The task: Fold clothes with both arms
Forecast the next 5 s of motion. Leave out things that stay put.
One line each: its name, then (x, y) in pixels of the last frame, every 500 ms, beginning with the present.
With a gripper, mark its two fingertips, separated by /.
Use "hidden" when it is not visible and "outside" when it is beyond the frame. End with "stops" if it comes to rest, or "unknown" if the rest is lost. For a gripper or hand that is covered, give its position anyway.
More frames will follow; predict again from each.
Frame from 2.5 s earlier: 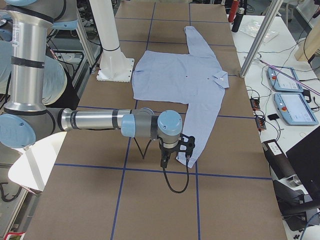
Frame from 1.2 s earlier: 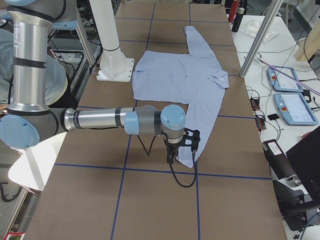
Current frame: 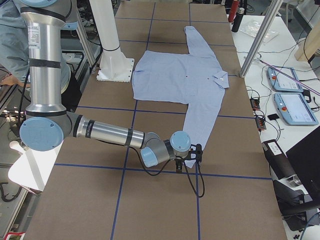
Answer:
light blue shirt: (186, 85) (186, 85) (186, 85) (186, 85) (186, 85) (186, 85) (186, 85) (185, 83) (184, 81) (183, 78) (182, 76)
robot's right gripper: (179, 153)/(179, 168) (183, 152)/(183, 167) (181, 153)/(181, 167) (180, 155)/(179, 166) (179, 157)/(179, 164) (180, 158)/(180, 163) (182, 158)/(182, 158) (189, 145)/(189, 145) (201, 114)/(201, 114) (202, 77)/(202, 77) (199, 57)/(200, 57)

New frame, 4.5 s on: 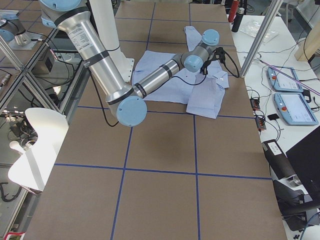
robot's left gripper: outside outside outside outside outside outside (188, 8)/(188, 11) (186, 18)/(188, 21) (187, 24)/(190, 27) stops
robot's right gripper: (202, 74)/(202, 74) (200, 56)/(200, 56) (200, 52)/(200, 52) (195, 58)/(195, 58) (193, 48)/(195, 53) (192, 43)/(195, 52) (197, 44)/(200, 53) (201, 58)/(202, 68) (201, 69)/(204, 78) stops

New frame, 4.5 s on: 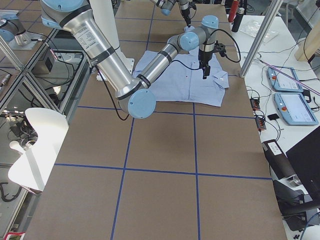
robot's left gripper: (188, 26)/(189, 28) (188, 26)/(189, 27) (188, 26)/(189, 27) (188, 27)/(189, 28) (188, 27)/(189, 28) (188, 28)/(188, 28) (190, 26)/(190, 26) (197, 25)/(197, 25) (199, 30)/(200, 30) (205, 39)/(205, 39) (200, 47)/(200, 47)
robot's right gripper: (200, 69)/(204, 79) (201, 69)/(204, 79) (201, 70)/(204, 79) (200, 71)/(204, 80) (200, 71)/(204, 81) (200, 72)/(204, 81) (200, 73)/(203, 83) (196, 78)/(199, 88) (193, 86)/(196, 97) (192, 91)/(195, 102) (192, 92)/(195, 103)

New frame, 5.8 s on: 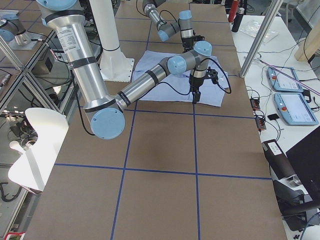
robot's left gripper: (190, 66)/(190, 66) (176, 74)/(178, 74) (173, 68)/(176, 69) (177, 52)/(179, 54) (174, 38)/(176, 40) (173, 35)/(174, 38) (172, 35)/(174, 38) (173, 35)/(174, 38) (173, 35)/(175, 37) (173, 35)/(175, 38) (171, 36)/(173, 40)
robot's right gripper: (191, 92)/(194, 103) (189, 89)/(192, 101) (187, 87)/(190, 99) (172, 85)/(173, 97) (154, 91)/(152, 101) (143, 91)/(140, 101) (138, 92)/(135, 101) (135, 93)/(133, 101) (134, 96)/(133, 100) (134, 98)/(134, 98) (136, 95)/(136, 95)

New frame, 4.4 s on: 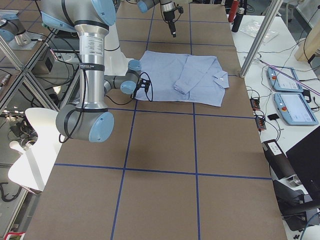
robot's left gripper: (173, 35)/(175, 38) (172, 36)/(174, 39) (160, 42)/(161, 47) (148, 47)/(150, 53) (146, 49)/(148, 53) (147, 50)/(148, 54) (147, 51)/(148, 54) (147, 53)/(147, 53) (147, 51)/(147, 51) (146, 46)/(146, 46) (143, 42)/(143, 42)
robot's right gripper: (134, 98)/(134, 98) (135, 96)/(135, 96) (137, 90)/(137, 90) (139, 88)/(139, 88) (140, 87)/(140, 87) (141, 87)/(141, 87) (141, 87)/(141, 87) (141, 87)/(141, 87) (142, 87)/(142, 87) (142, 85)/(142, 85) (139, 81)/(139, 82)

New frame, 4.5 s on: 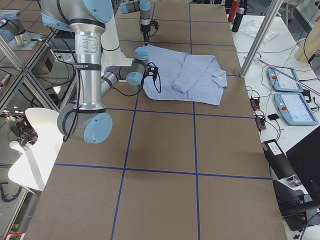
light blue shirt: (180, 76) (176, 74) (173, 72) (169, 70) (172, 70) (175, 71) (179, 71) (182, 71) (184, 71) (185, 71) (187, 70)
robot's left gripper: (146, 46)/(146, 46) (143, 42)/(143, 42) (138, 40)/(138, 40) (132, 37)/(132, 37) (132, 37)/(132, 37) (146, 38)/(146, 38) (159, 36)/(159, 36) (167, 36)/(167, 36) (174, 36)/(174, 36) (181, 35)/(182, 35) (186, 38)/(186, 38)
robot's right gripper: (142, 84)/(141, 84) (139, 81)/(139, 81) (136, 78)/(136, 78) (132, 76)/(132, 76) (133, 76)/(133, 76) (149, 77)/(149, 77) (163, 76)/(163, 76) (175, 74)/(175, 74) (184, 73)/(184, 73) (192, 75)/(192, 75) (198, 78)/(198, 78)

